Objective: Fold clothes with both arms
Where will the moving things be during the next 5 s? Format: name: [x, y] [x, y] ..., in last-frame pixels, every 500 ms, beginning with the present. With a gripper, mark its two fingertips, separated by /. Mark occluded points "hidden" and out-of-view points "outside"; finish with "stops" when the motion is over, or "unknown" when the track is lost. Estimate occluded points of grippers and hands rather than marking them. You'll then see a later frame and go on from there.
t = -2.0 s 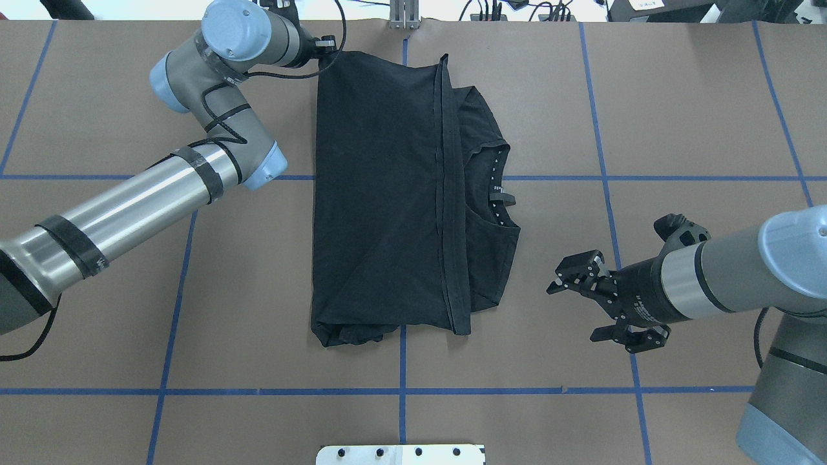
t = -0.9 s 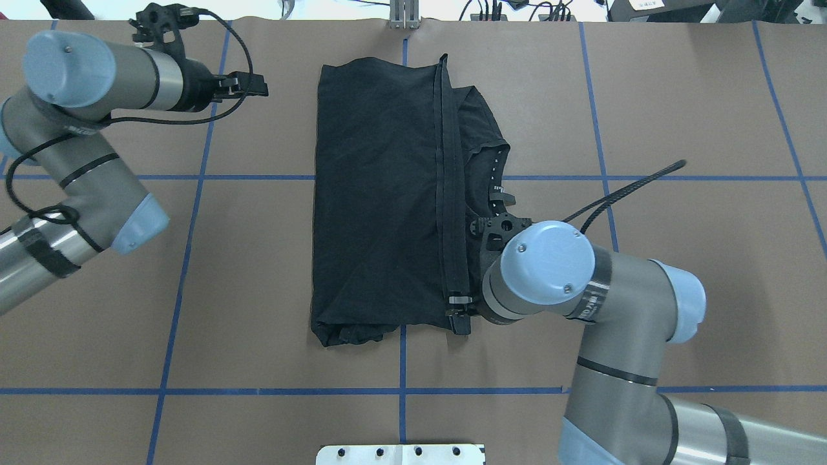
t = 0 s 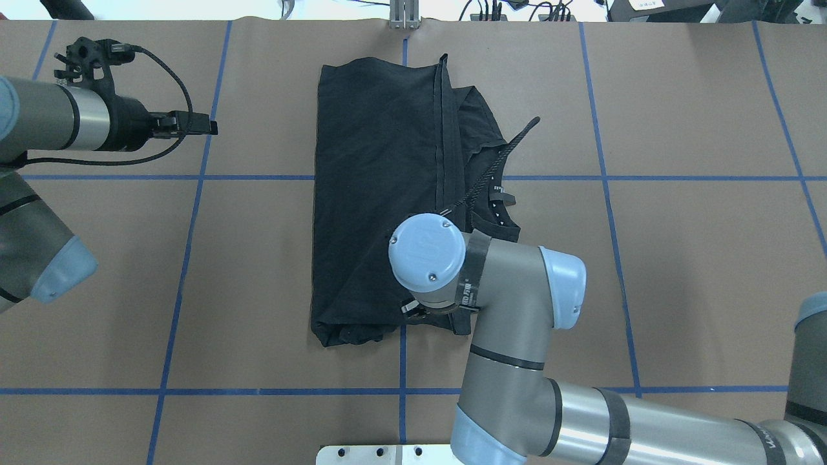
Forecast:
black T-shirt: [404, 201] [404, 201] [404, 201] [404, 201] [404, 201] [406, 203] [415, 212] [420, 216] stops
robot's right gripper: [435, 314]/[455, 302] [442, 324]/[461, 310] [444, 330]/[462, 316] [447, 331]/[463, 317] [453, 327]/[461, 321] [462, 316]/[462, 316] [518, 322]/[518, 322] [524, 331]/[524, 331] [518, 336]/[546, 321] [490, 324]/[535, 300] [488, 305]/[531, 282]

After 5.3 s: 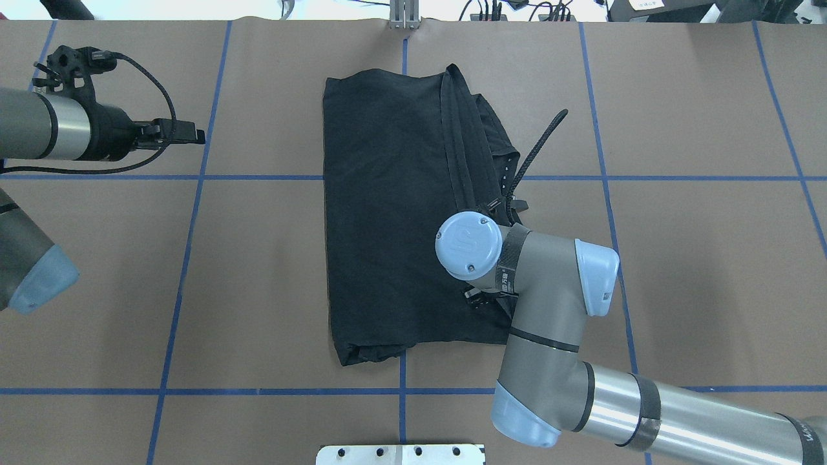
robot's left gripper: [160, 143]/[203, 138] [159, 143]/[202, 138] [159, 142]/[202, 137] [145, 152]/[188, 148] [142, 153]/[185, 149] [141, 154]/[184, 149] [142, 153]/[185, 148] [138, 149]/[181, 144] [137, 144]/[179, 138] [137, 140]/[179, 135] [145, 128]/[187, 122]
robot's right gripper: [494, 297]/[536, 273] [527, 266]/[568, 241] [530, 251]/[573, 226] [472, 236]/[515, 216] [468, 244]/[509, 225] [492, 244]/[533, 223] [545, 232]/[586, 207] [505, 208]/[549, 188] [482, 175]/[524, 160] [506, 150]/[546, 134] [511, 135]/[554, 121]

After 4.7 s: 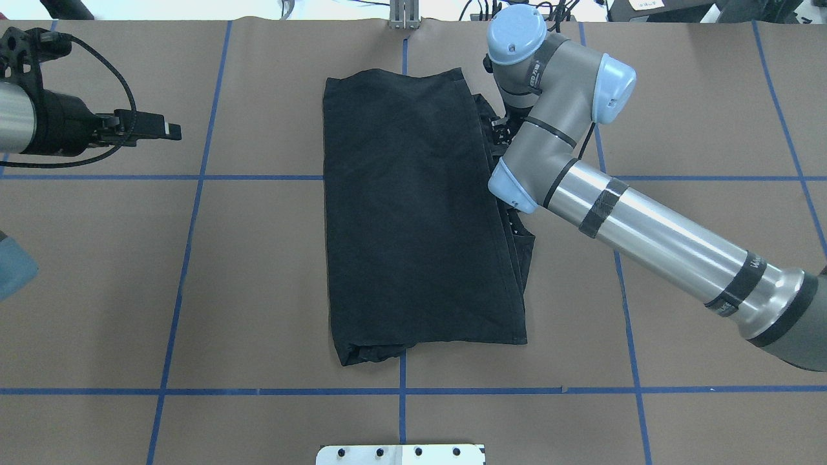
robot's left gripper: [138, 139]/[180, 133] [149, 110]/[191, 104] [129, 42]/[175, 33] [106, 22]/[152, 13] [90, 13]/[137, 2] [84, 25]/[130, 14] [99, 55]/[144, 45] [105, 69]/[147, 57] [117, 104]/[156, 91] stops
robot's right gripper: [512, 146]/[553, 129] [517, 126]/[562, 116] [536, 122]/[583, 115] [541, 137]/[591, 136] [535, 161]/[585, 173] [544, 173]/[590, 196] [529, 186]/[567, 220] [507, 227]/[539, 267] [490, 264]/[521, 306] [498, 275]/[529, 316] [496, 284]/[527, 323]

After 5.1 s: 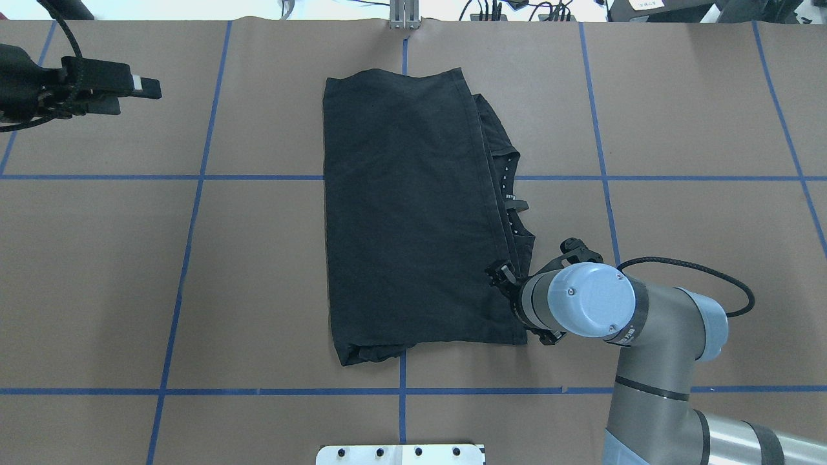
black T-shirt: [421, 217] [421, 217] [421, 217] [422, 217] [424, 220] [427, 224] [430, 228] [435, 236] [439, 243] stops
robot's left gripper: [121, 105]/[160, 90] [120, 106]/[159, 91] [118, 107]/[157, 93] [117, 108]/[156, 93] [118, 108]/[156, 92] [127, 114]/[162, 92] [201, 185]/[232, 150] [280, 325]/[311, 287] [325, 369]/[354, 335] [341, 386]/[368, 356] [351, 390]/[369, 370]
robot's right gripper: [495, 288]/[526, 326] [494, 300]/[524, 335] [496, 304]/[521, 332] [503, 314]/[510, 322] [503, 317]/[504, 318] [512, 319]/[513, 321] [516, 327]/[518, 329] [525, 340]/[526, 341] [526, 347]/[527, 348] stops

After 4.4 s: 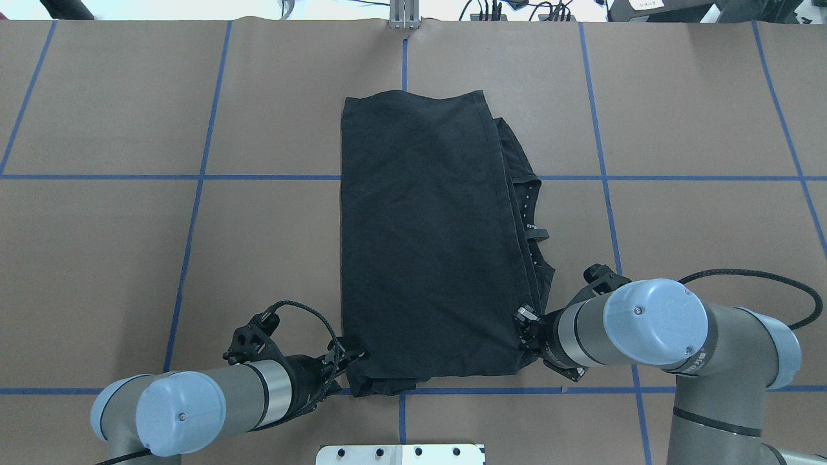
robot's left gripper: [340, 382]/[367, 351] [351, 390]/[369, 370] [351, 392]/[369, 372] [355, 390]/[367, 377] [363, 384]/[363, 384] [352, 386]/[352, 386] [347, 398]/[364, 378] [352, 398]/[369, 379] [356, 395]/[370, 380] [356, 393]/[368, 379] [358, 388]/[368, 376]

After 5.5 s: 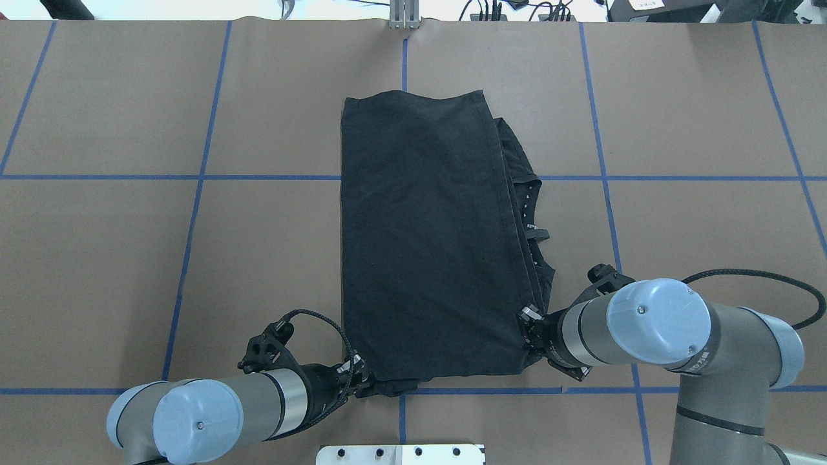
black T-shirt: [439, 243] [440, 245] [443, 260] [443, 289] [446, 327] [448, 350] [450, 367] [454, 350] [456, 317] [455, 305] [452, 299]
robot's left gripper: [370, 377]/[370, 377] [368, 372]/[368, 372] [344, 379]/[344, 379] [331, 391]/[331, 391] [329, 424]/[329, 424] outside outside [332, 413]/[332, 413] [359, 304]/[359, 304] [360, 235]/[360, 235] [357, 164]/[362, 158]
robot's right gripper: [528, 346]/[530, 348] [530, 346]/[531, 348] [536, 359]/[537, 360] [539, 391]/[540, 393] [554, 431]/[556, 432] outside [585, 464]/outside [583, 381]/[585, 383] [556, 289]/[558, 291] [542, 258]/[543, 260] [524, 208]/[537, 220]

